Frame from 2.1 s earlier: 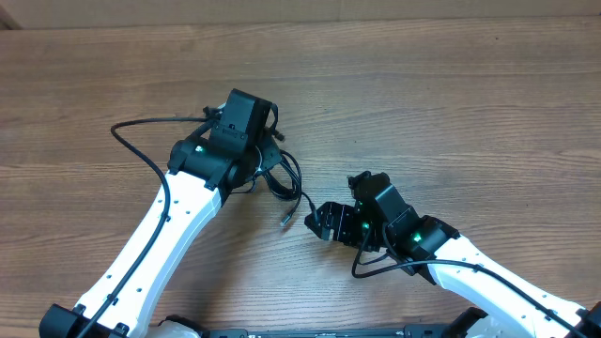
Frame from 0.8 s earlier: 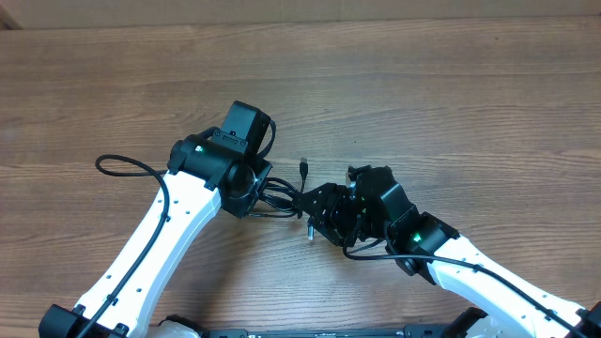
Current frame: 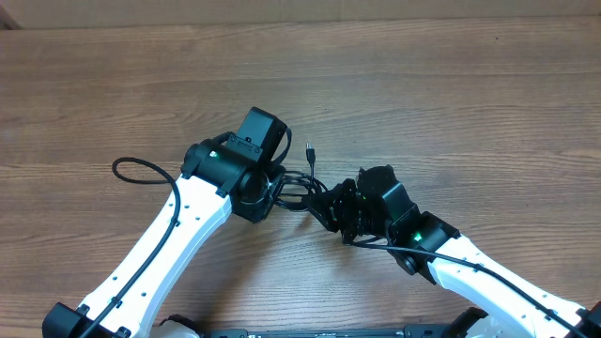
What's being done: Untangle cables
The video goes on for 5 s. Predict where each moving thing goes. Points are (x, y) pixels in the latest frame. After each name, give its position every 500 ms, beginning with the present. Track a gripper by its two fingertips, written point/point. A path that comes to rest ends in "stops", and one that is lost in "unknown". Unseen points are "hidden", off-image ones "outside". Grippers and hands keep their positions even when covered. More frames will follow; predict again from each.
black cable bundle: (297, 191) (295, 194) (295, 197) (296, 200) (291, 195) (282, 190) (283, 190) (288, 189) (285, 181) (282, 173) (283, 174)
robot's left gripper: (268, 198)/(271, 193) (250, 186)/(276, 168) (267, 204)/(288, 188) (276, 206)/(276, 205) (275, 198)/(276, 197) (264, 190)/(264, 190) (266, 192)/(266, 192) (275, 195)/(275, 194) (281, 197)/(282, 196) (282, 194)/(282, 194) (290, 194)/(290, 194)
robot's right gripper: (306, 203)/(306, 204) (310, 206)/(310, 206) (308, 209)/(308, 209) (305, 213)/(305, 213) (314, 221)/(317, 226) (305, 209)/(323, 229) (292, 209)/(311, 228) (298, 205)/(316, 225) (300, 202)/(317, 226) (292, 192)/(309, 218) (313, 214)/(336, 241)

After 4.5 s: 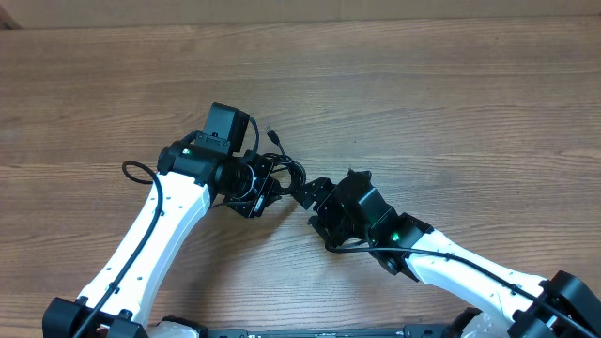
black cable bundle: (282, 173) (283, 174) (285, 176) (288, 175) (291, 171) (296, 159) (314, 162) (318, 165) (318, 183) (308, 196) (303, 201)
robot's left gripper: (282, 194)/(282, 194) (290, 194)/(290, 194) (282, 187)/(282, 186) (283, 187)/(283, 187) (284, 187)/(285, 186) (286, 181)/(286, 181) (299, 186)/(299, 186) (302, 190)/(303, 190) (272, 200)/(288, 202) (269, 186)/(292, 200) (287, 187)/(292, 192)
robot's right gripper: (292, 192)/(309, 218) (313, 214)/(336, 241) (309, 216)/(339, 243) (298, 203)/(322, 234) (300, 192)/(321, 227) (322, 187)/(345, 219) (315, 176)/(336, 189) (324, 180)/(329, 183) (330, 194)/(331, 194) (322, 206)/(323, 206) (318, 211)/(318, 210)

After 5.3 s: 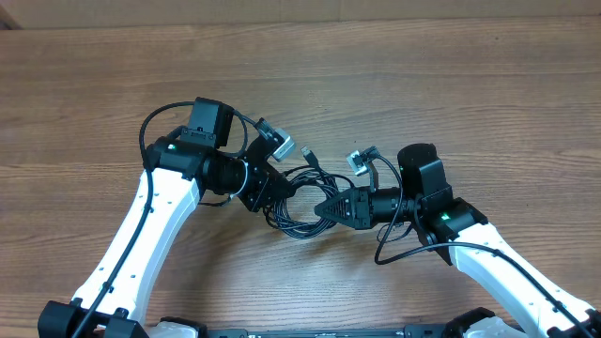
black cable bundle: (303, 200) (302, 178) (291, 177) (293, 186) (295, 192) (300, 190) (304, 188) (292, 189) (294, 176) (305, 175) (306, 175)
robot's left gripper: (292, 190)/(292, 190) (282, 176)/(283, 176) (272, 178)/(273, 178) (274, 192)/(275, 192) (275, 193)/(275, 193) (277, 182)/(277, 182) (290, 186)/(290, 186) (275, 186)/(275, 186) (277, 173)/(278, 173) (288, 169)/(288, 169) (289, 169)/(289, 169)
robot's right gripper: (317, 211)/(318, 210) (312, 209)/(323, 209) (313, 188)/(334, 204) (316, 194)/(337, 217) (320, 209)/(345, 232) (321, 196)/(345, 219) (323, 198)/(348, 221) (325, 208)/(348, 222) (330, 205)/(346, 211) (338, 198)/(353, 202) (340, 192)/(356, 196)

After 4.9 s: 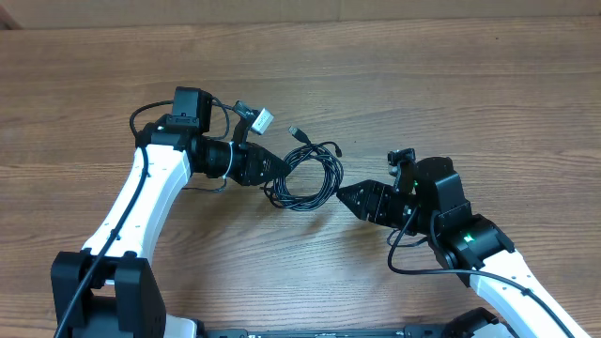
black cable bundle: (306, 175) (306, 175) (291, 161) (291, 173) (290, 184) (288, 187) (284, 182) (279, 177) (294, 172) (312, 176) (322, 171)
robot's left gripper: (289, 169)/(289, 169) (289, 168)/(289, 168) (274, 161)/(274, 161) (270, 172)/(270, 172) (281, 178)/(281, 178) (280, 179)/(281, 178) (275, 179)/(275, 178) (257, 169)/(257, 169) (282, 169)/(283, 169) (302, 165)/(302, 165) (326, 156)/(327, 156)
robot's right gripper: (340, 194)/(356, 198) (340, 190)/(356, 194) (335, 195)/(351, 199) (303, 217)/(324, 215) (273, 207)/(294, 202) (276, 198)/(287, 195) (276, 204)/(276, 204) (294, 202)/(294, 202) (308, 166)/(308, 166) (328, 161)/(328, 161) (331, 168)/(331, 168)

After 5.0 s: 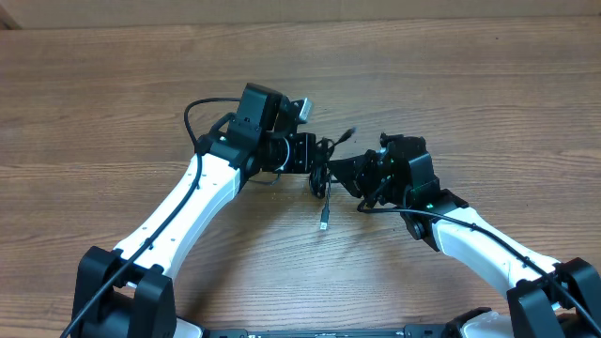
black cable bundle: (322, 171) (329, 172) (312, 184) (286, 207) (282, 207) (282, 210) (283, 218) (286, 208) (294, 198) (300, 203) (299, 207)
robot's left gripper: (326, 156)/(327, 156) (355, 158)/(355, 158) (319, 162)/(320, 162) (278, 188)/(278, 188) (272, 191)/(272, 190) (269, 193)/(269, 193) (272, 204)/(272, 204) (275, 194)/(275, 193) (294, 175)/(294, 175) (308, 181)/(308, 181) (292, 192)/(292, 192)
robot's right gripper: (331, 168)/(331, 168) (327, 162)/(327, 162) (324, 176)/(340, 195) (325, 181)/(346, 202) (331, 215)/(350, 227) (324, 216)/(338, 232) (323, 212)/(327, 219) (320, 195)/(320, 195) (314, 192)/(314, 192) (309, 189)/(319, 199) (334, 181)/(361, 205)

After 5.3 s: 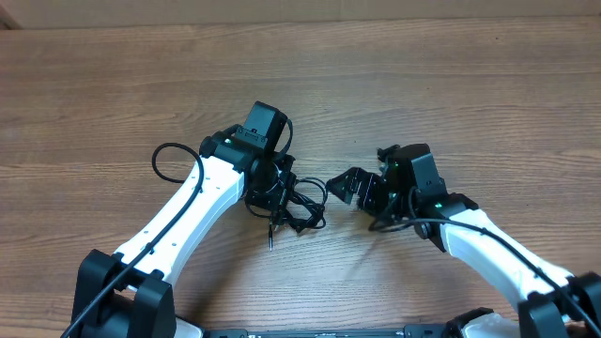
black cable bundle: (295, 206) (294, 206) (296, 206) (301, 207) (303, 214) (302, 224) (303, 224) (305, 226) (305, 231) stops
robot's left gripper: (290, 192)/(290, 191) (285, 190)/(285, 189) (290, 191)/(291, 190) (274, 165)/(297, 147) (284, 169)/(300, 176) (262, 163)/(288, 178) (252, 146)/(267, 161) (294, 153)/(299, 185) (300, 177)/(302, 209) (299, 186)/(300, 219) (300, 199)/(300, 228)
robot's right gripper: (327, 189)/(355, 202) (303, 224)/(330, 211) (315, 209)/(317, 207) (317, 209)/(317, 209) (316, 212)/(316, 212) (320, 218)/(320, 218) (320, 217)/(320, 217) (321, 221)/(321, 221) (321, 224)/(321, 224) stops

